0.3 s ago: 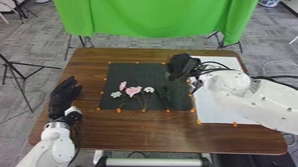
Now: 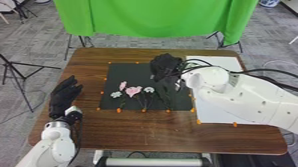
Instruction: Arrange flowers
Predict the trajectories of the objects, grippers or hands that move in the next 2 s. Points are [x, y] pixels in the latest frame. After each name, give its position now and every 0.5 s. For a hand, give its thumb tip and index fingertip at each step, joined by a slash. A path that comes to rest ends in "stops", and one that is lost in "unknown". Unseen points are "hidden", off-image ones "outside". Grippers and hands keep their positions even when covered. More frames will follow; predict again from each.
small pale blue flower: [153, 77] [158, 83] [161, 87] [163, 85] [166, 82]
right black-gloved robot hand: [156, 80]/[153, 75] [160, 86]/[158, 81] [165, 89]/[161, 84] [167, 86]/[163, 81] [169, 83]/[165, 78]

